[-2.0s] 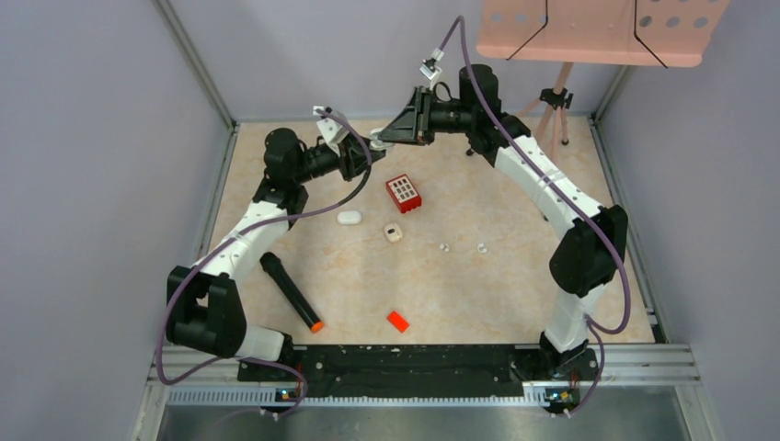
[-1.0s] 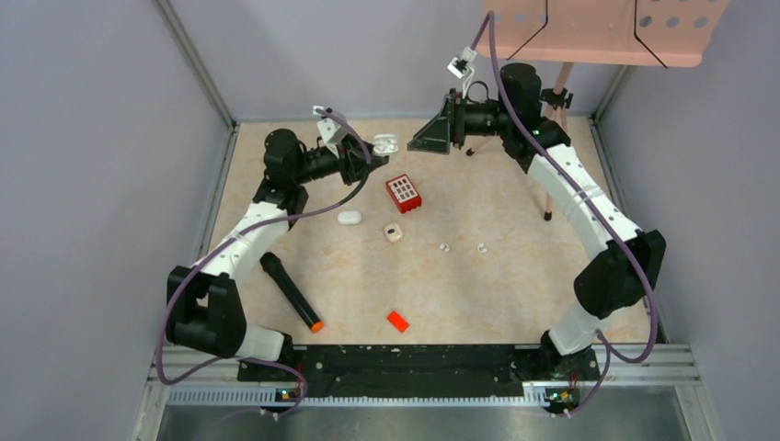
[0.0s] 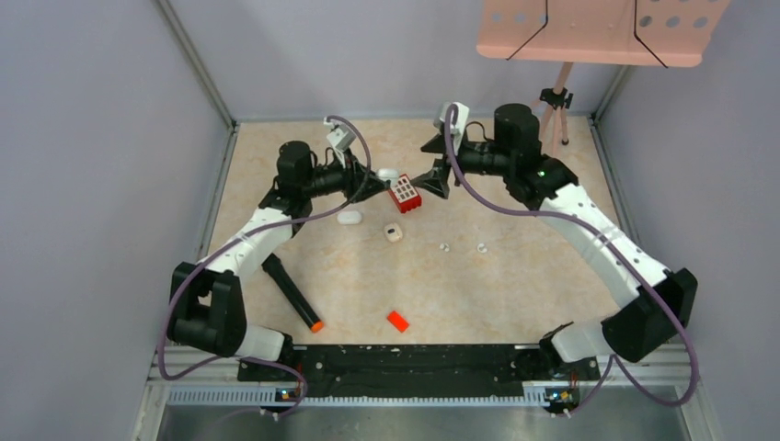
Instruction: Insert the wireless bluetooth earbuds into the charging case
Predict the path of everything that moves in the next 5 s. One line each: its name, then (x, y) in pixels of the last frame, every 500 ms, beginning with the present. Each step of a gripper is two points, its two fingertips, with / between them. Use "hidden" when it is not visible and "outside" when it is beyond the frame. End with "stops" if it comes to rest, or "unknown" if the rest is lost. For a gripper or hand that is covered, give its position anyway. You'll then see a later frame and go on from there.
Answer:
square white charging case: (388, 175) (360, 231) (350, 241) stops
oval white charging case: (350, 217) (350, 217) (350, 217) (350, 217) (350, 217) (352, 218) (360, 211) (372, 188) (383, 167) (386, 170) (394, 180)
robot's left gripper: (386, 181)/(389, 185) (357, 238)/(363, 237) (346, 248)/(357, 244) (294, 223)/(311, 214) (277, 221)/(293, 208) (282, 223)/(296, 211) (301, 208)/(312, 199) (363, 178)/(370, 183) (384, 173)/(387, 177) (389, 174)/(390, 177) (395, 180)/(394, 188)
robot's right gripper: (411, 179)/(421, 149) (435, 212)/(447, 197) (410, 224)/(423, 212) (375, 206)/(382, 190) (351, 225)/(355, 203) (352, 225)/(354, 211) (373, 221)/(374, 209) (386, 174)/(390, 159) (392, 175)/(394, 161) (394, 188)/(399, 162) (408, 182)/(410, 165)

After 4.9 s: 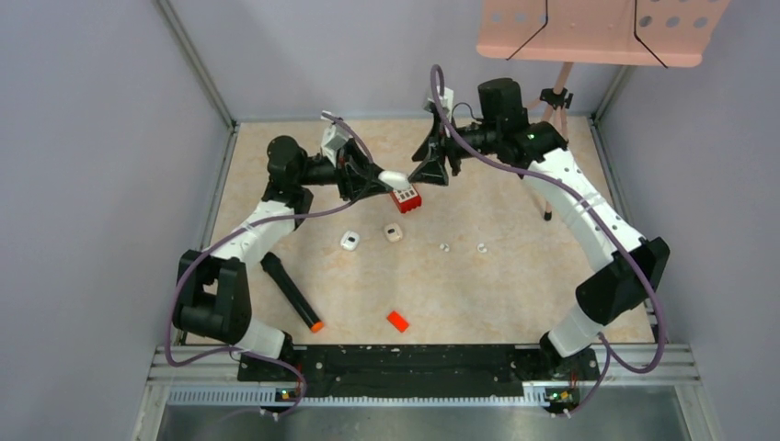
oval white charging case: (394, 179) (400, 183) (404, 180) (406, 177) (407, 177) (407, 174) (407, 173) (407, 171) (406, 169) (402, 168) (394, 174)
robot's left gripper: (394, 180)/(393, 187) (401, 183)/(401, 191) (404, 182)/(404, 189) (405, 179)/(405, 186) (406, 179)/(406, 185) (406, 176)/(406, 183) (406, 171)/(407, 179) (407, 174)/(408, 179) (405, 175)/(406, 181) (399, 172)/(401, 180) (394, 179)/(395, 187)
robot's right gripper: (408, 178)/(412, 160) (406, 188)/(408, 176) (408, 169)/(410, 163) (408, 166)/(411, 159) (410, 166)/(413, 158) (413, 165)/(414, 163) (411, 161)/(412, 159) (412, 160)/(413, 157) (421, 153)/(428, 137) (466, 211)/(474, 201) (473, 234)/(478, 223)

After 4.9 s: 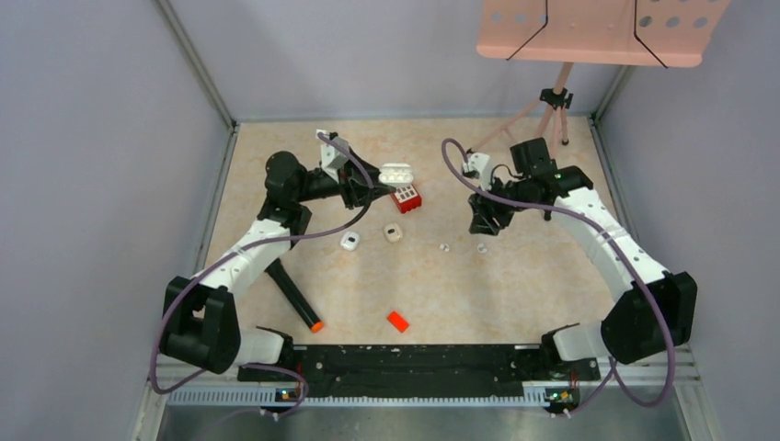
oval white charging case: (395, 174) (389, 173) (369, 164) (365, 163) (363, 162) (364, 162) (369, 168) (385, 182) (396, 193) stops
robot's left gripper: (394, 178)/(395, 186) (387, 179)/(390, 185) (366, 172)/(370, 176) (363, 171)/(368, 174) (363, 170)/(368, 174) (363, 171)/(368, 174) (367, 175)/(371, 179) (391, 191)/(392, 198) (395, 197)/(395, 204) stops
robot's right gripper: (471, 229)/(477, 218) (480, 246)/(480, 242) (473, 240)/(474, 239) (476, 250)/(477, 248) (479, 250)/(483, 247) (485, 246)/(487, 244) (476, 234)/(477, 233) (426, 186)/(426, 185) (409, 200)/(409, 199) stops

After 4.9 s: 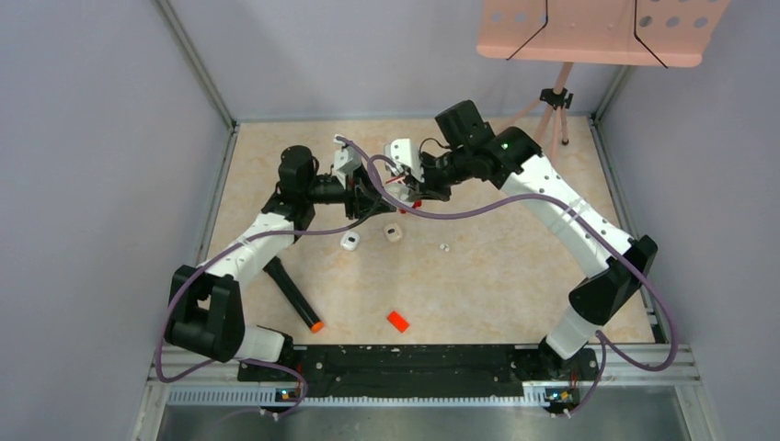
oval white charging case: (397, 194) (396, 194) (395, 193) (396, 181) (373, 158) (357, 153) (348, 153) stops
first white earbud: hidden hidden hidden (403, 182) (381, 162) (366, 157) (358, 157) stops
second white earbud: (445, 247) (445, 247) (445, 247) (445, 247) (445, 247) (445, 247) (445, 247) (445, 248) (448, 257) (457, 281) (457, 283)
robot's left gripper: (396, 199)/(397, 207) (396, 199)/(397, 206) (396, 194)/(397, 202) (395, 184)/(396, 191) (379, 164)/(381, 169) (352, 158)/(356, 162) stops
robot's right gripper: (409, 198)/(409, 197) (408, 200)/(407, 199) (407, 200)/(406, 192) (421, 167)/(424, 156) (452, 220)/(454, 217) (454, 239)/(457, 237) (442, 242)/(449, 237) (436, 247)/(444, 242) (438, 246)/(441, 243) (448, 265)/(447, 259) (447, 259)/(446, 256)

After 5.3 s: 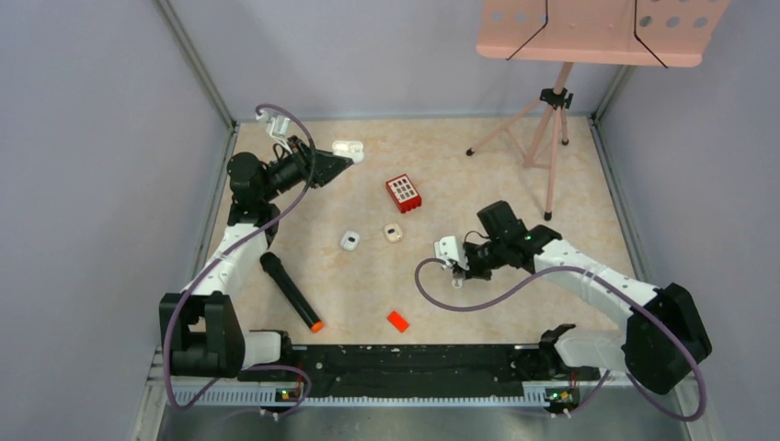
oval white charging case: (347, 151) (347, 152) (349, 153) (349, 155) (349, 155) (358, 159) (380, 178) (388, 186) stops
first white earbud: (357, 155) (357, 156) (358, 157) (358, 158) (358, 158) (366, 163) (386, 184) (394, 192) stops
second white earbud: (457, 283) hidden hidden hidden hidden hidden (397, 168) (391, 178) (387, 184) stops
robot's left gripper: (347, 157)/(351, 158) (347, 158)/(351, 160) (347, 159)/(351, 161) (347, 161)/(351, 162) (347, 160)/(351, 162) (354, 163)/(357, 165) (380, 180)/(381, 187) (388, 188)/(388, 196) stops
robot's right gripper: (454, 275)/(454, 273) (459, 285)/(459, 282) (458, 286)/(457, 283) (457, 288)/(455, 282) (457, 278)/(457, 275) (439, 237)/(439, 236) (402, 166)/(402, 166) (389, 176)/(389, 175) (385, 180)/(385, 179) (383, 181)/(384, 179) (388, 182)/(389, 169)

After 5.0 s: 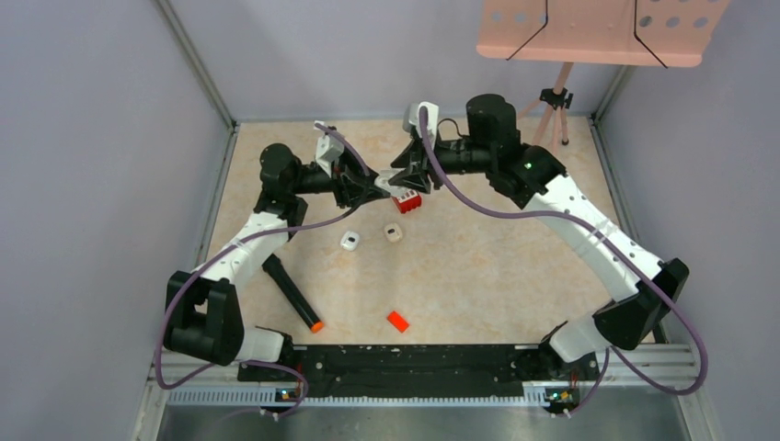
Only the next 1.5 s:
oval white charging case: (390, 183) (390, 179) (391, 173) (379, 242)
robot's left gripper: (390, 184)/(390, 192) (390, 181)/(391, 189) (390, 175)/(392, 180) (375, 245)/(379, 246)
robot's right gripper: (388, 181)/(390, 167) (389, 197)/(395, 164) (414, 202)/(422, 167) (444, 213)/(461, 187)

